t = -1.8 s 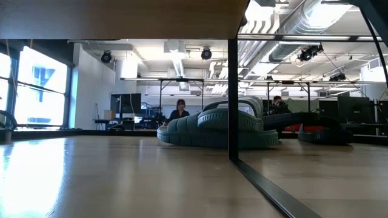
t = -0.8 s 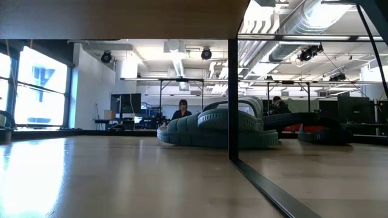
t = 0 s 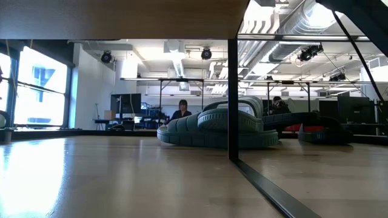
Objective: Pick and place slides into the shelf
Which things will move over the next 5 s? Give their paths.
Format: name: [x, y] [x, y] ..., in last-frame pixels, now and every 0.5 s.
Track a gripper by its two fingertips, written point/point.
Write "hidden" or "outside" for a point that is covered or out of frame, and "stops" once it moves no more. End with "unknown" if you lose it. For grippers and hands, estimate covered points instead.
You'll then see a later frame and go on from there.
robot's left gripper: outside outside outside outside [129, 1]/outside [108, 46]/[106, 40] [85, 38]/[82, 29] [72, 30]/[67, 20] [60, 20]/[54, 8] [57, 12]/outside [63, 29]/[60, 21]
robot's right gripper: outside outside [160, 5]/[164, 17] [165, 17]/[173, 43] [166, 6]/[174, 34] [188, 30]/[193, 38] [201, 30]/[201, 30] [207, 25]/[207, 25] [204, 33]/[204, 33] [198, 26]/[198, 26] [212, 34]/[212, 34]

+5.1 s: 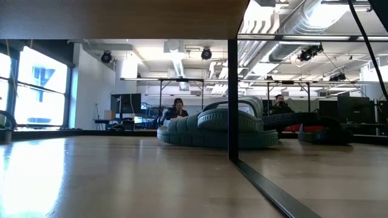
robot's left gripper: [65, 27]/[63, 21] outside outside outside outside outside outside outside outside outside outside
robot's right gripper: [209, 31]/[209, 31] outside outside outside outside outside outside outside outside outside [228, 31]/[228, 31]

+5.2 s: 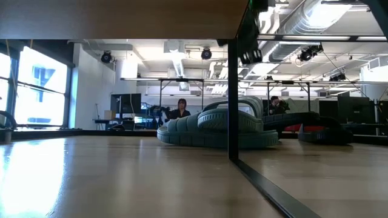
sage green slide sandal: [231, 115] [231, 115] [231, 115] [231, 115] [225, 101] [214, 76] hidden hidden [192, 40] [169, 70] [169, 81]
robot's left gripper: outside outside outside outside outside outside outside [157, 12]/[159, 6] [158, 17]/[159, 10] [127, 24]/[130, 18] [120, 36]/[123, 31]
robot's right gripper: [239, 57]/[239, 57] [245, 82]/[246, 84] [239, 86]/[245, 100] [233, 90]/[237, 104] [229, 100]/[230, 101] [215, 63]/[215, 63] [202, 11]/[202, 11] [198, 5]/[198, 5] [191, 26]/[191, 26] [168, 52]/[168, 52] [170, 64]/[170, 64]

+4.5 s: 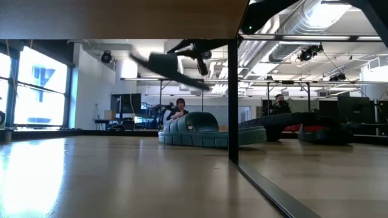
sage green slide sandal: [169, 70] [169, 81] [170, 93] [173, 95] [179, 109] [179, 121] [178, 129] stops
robot's left gripper: [127, 24]/[130, 18] [120, 36]/[123, 31] [121, 38]/[124, 33] [121, 42]/[124, 37] [123, 45]/[126, 41] [122, 46]/[125, 42] [118, 48]/[121, 45] [117, 48]/[120, 44] [118, 48]/[120, 44] [120, 46]/[123, 42] [127, 38]/[129, 33]
robot's right gripper: [168, 52]/[168, 52] [170, 64]/[170, 64] [166, 76]/[166, 76] [168, 79]/[169, 80] [173, 89]/[178, 95] [180, 96]/[185, 101] [215, 81]/[222, 85] [212, 93]/[220, 100] [197, 102]/[204, 108] [194, 89]/[202, 94] [192, 94]/[199, 102]

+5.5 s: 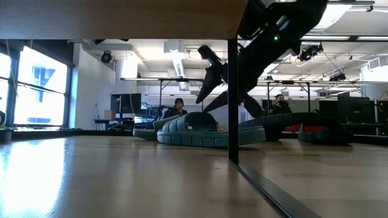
dark green ribbed slide sandal: [210, 131] [207, 128] [205, 124] [199, 94] [197, 75] [195, 69] [194, 67] [192, 65] [193, 66] [159, 69] [126, 73]
robot's left gripper: [128, 36]/[129, 31] [127, 37]/[129, 32] [123, 37]/[124, 32] [131, 40]/[131, 33] [142, 49]/[144, 40] [146, 52]/[149, 38] [148, 53]/[151, 39] [151, 55]/[154, 44] [153, 50]/[154, 48] [130, 42]/[130, 41] [99, 28]/[100, 27]
robot's right gripper: [197, 104]/[202, 111] [193, 117]/[198, 124] [190, 114]/[190, 114] [187, 63]/[187, 63] [188, 49]/[188, 49] [184, 47]/[184, 47] [183, 45]/[183, 45] [182, 42]/[182, 42] [181, 42]/[181, 43] [181, 26]/[185, 41] [214, 9]/[216, 23]

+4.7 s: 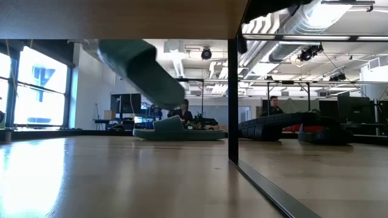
dark green ribbed slide sandal: [141, 71] [116, 74] [60, 94] [27, 106] hidden hidden hidden hidden hidden hidden hidden
robot's left gripper: [114, 34]/[115, 32] [102, 35]/[102, 33] [92, 48]/[92, 46] [42, 68]/[42, 65] [15, 58]/[14, 55] outside outside outside outside [1, 126]/outside [21, 128]/outside
robot's right gripper: [198, 17]/[201, 32] [218, 14]/[220, 28] [221, 16]/[223, 31] [220, 19]/[221, 33] [203, 28]/[204, 43] [205, 24]/[205, 40] [205, 24]/[205, 39] [205, 24]/[205, 39] [205, 24]/[205, 39] [205, 25]/[205, 40] [201, 30]/[203, 44]

